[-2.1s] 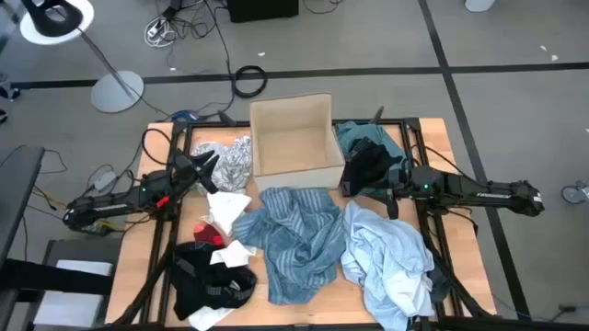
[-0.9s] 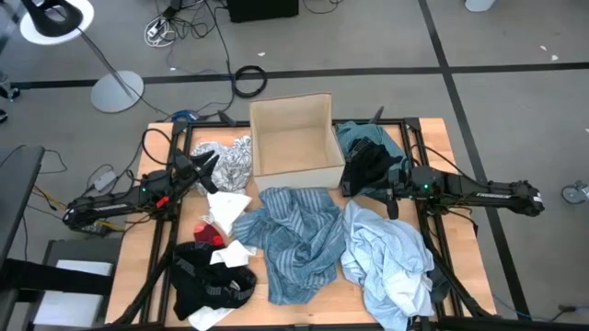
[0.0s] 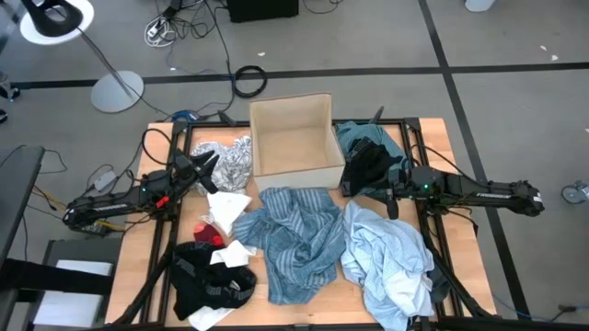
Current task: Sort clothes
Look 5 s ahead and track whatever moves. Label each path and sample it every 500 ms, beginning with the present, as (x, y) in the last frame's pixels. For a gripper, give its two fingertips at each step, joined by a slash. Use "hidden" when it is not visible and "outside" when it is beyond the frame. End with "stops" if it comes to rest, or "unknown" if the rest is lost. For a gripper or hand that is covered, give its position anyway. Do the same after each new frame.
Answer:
robot's right gripper: (366, 195)/(367, 187) (366, 195)/(367, 187) (366, 195)/(367, 187) (366, 195)/(367, 187) (366, 195)/(367, 187) (365, 192)/(366, 185) (364, 190)/(365, 183) (369, 192)/(369, 186) (371, 200)/(371, 196) (375, 185)/(378, 179) (377, 158)/(382, 149)

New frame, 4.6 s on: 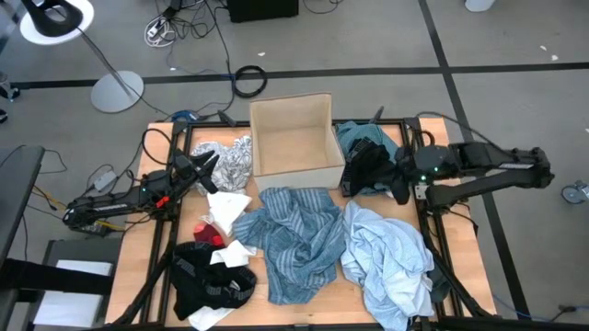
black garment: (368, 166) (368, 166) (368, 166) (368, 166) (370, 164) (357, 132) (344, 101) (321, 107) (296, 121) (301, 144) (303, 154)
robot's right gripper: (376, 179)/(380, 172) (381, 157)/(386, 148) (375, 169)/(378, 154) (377, 161)/(377, 160) (395, 141)/(395, 141) (399, 93)/(399, 93) (359, 56)/(359, 56) (316, 60)/(316, 60) (303, 83)/(303, 83) (304, 120)/(306, 116) (329, 137)/(334, 128)

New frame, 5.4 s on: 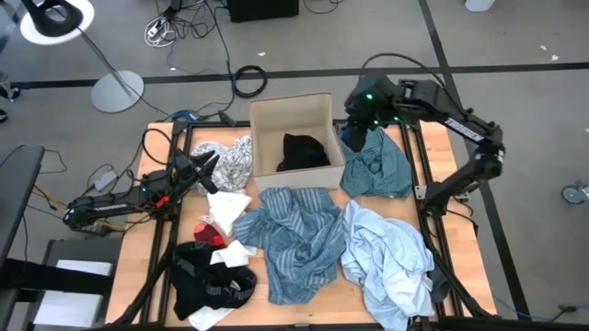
gray and white patterned garment: (224, 165) (224, 165) (224, 165) (224, 165) (224, 165) (224, 165) (224, 165) (225, 162) (230, 141) (238, 110) (254, 108)
robot's left gripper: (215, 152)/(219, 156) (215, 152)/(219, 156) (215, 152)/(219, 156) (220, 159)/(223, 163) (222, 155)/(227, 159) (221, 159)/(229, 164) (221, 172)/(227, 176) (222, 158)/(222, 158) (227, 113)/(227, 113) (237, 62)/(237, 62) (262, 23)/(262, 23)
robot's right gripper: (343, 130)/(348, 121) (365, 152)/(370, 145) (364, 176)/(369, 169) (349, 188)/(352, 181) stops

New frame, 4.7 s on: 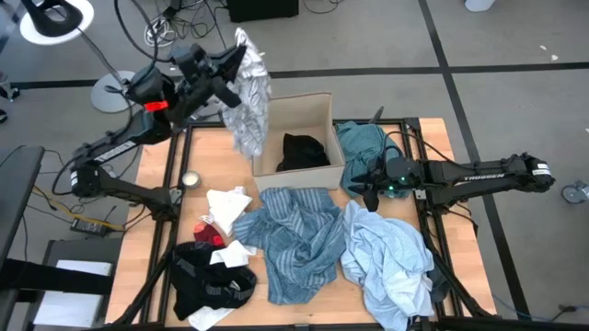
gray and white patterned garment: (243, 97) (262, 116) (281, 135) (297, 151) stops
white cloth: (226, 210) (226, 210) (226, 210) (226, 210) (226, 210) (226, 210) (226, 210) (227, 208) (230, 201) (238, 183) (260, 153)
robot's left gripper: (243, 44)/(243, 44) (282, 28)/(282, 28) (293, 100)/(294, 101) (299, 139)/(303, 144) (287, 134)/(291, 141) (255, 162)/(259, 171) (237, 199)/(242, 206) (225, 211)/(230, 216) (229, 213)/(229, 213) (236, 178)/(236, 178) (253, 122)/(253, 122)

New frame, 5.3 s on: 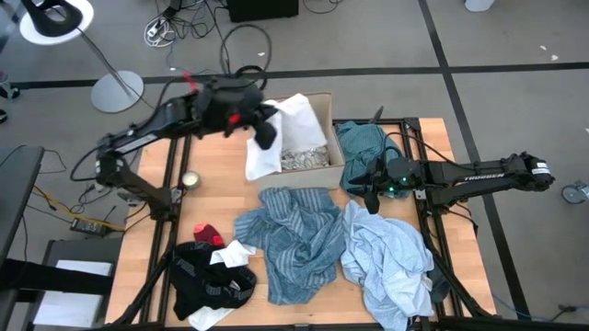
white cloth: (283, 136) (288, 153) stops
teal checked shirt: (374, 162) (374, 162) (374, 162) (374, 162) (374, 162) (374, 162) (374, 162) (373, 162) (370, 158) (361, 141) (341, 123)
robot's left gripper: (276, 108)/(276, 108) (288, 120)/(290, 124) (269, 143)/(272, 149) (242, 185)/(244, 190) (244, 205)/(246, 210) (248, 209)/(250, 213) (248, 210)/(249, 215) stops
robot's right gripper: (347, 191)/(349, 183) (347, 191)/(349, 184) (349, 190)/(351, 182) (353, 195)/(354, 187) (369, 204)/(372, 198) (378, 184)/(382, 178) (382, 178)/(392, 172) (382, 181)/(388, 177) (392, 149)/(392, 149) (367, 87)/(367, 86) (330, 11)/(330, 11)

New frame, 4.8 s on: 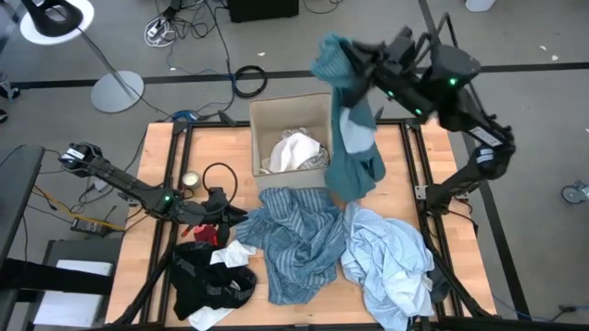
white cloth: (292, 154) (292, 154) (291, 155) (290, 155) (289, 156) (289, 156) (288, 156) (288, 156) (287, 156) (280, 154) (279, 154)
teal checked shirt: (351, 123) (327, 123) (329, 145) (330, 161) (329, 158) (328, 154) (327, 152) (326, 152) (324, 152) (314, 148) (302, 137)
robot's right gripper: (341, 37)/(341, 37) (303, 32)/(303, 32) (308, 112)/(308, 112) (302, 136)/(305, 129) (338, 125)/(343, 113) (385, 141)/(392, 131) (371, 177)/(377, 167) (351, 183)/(355, 174) (346, 181)/(347, 180) (335, 147)/(335, 147) (289, 99)/(289, 99)

